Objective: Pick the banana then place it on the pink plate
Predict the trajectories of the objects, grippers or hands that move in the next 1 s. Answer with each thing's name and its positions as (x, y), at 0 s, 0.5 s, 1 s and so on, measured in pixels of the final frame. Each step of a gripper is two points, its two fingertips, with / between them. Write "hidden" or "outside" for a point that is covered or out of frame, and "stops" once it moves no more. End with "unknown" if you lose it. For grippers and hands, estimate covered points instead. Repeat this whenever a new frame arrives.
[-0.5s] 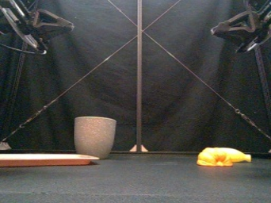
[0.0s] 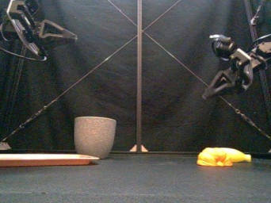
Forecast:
right gripper: (204, 98)/(203, 97) (226, 129)/(219, 120) (237, 153)/(230, 147)

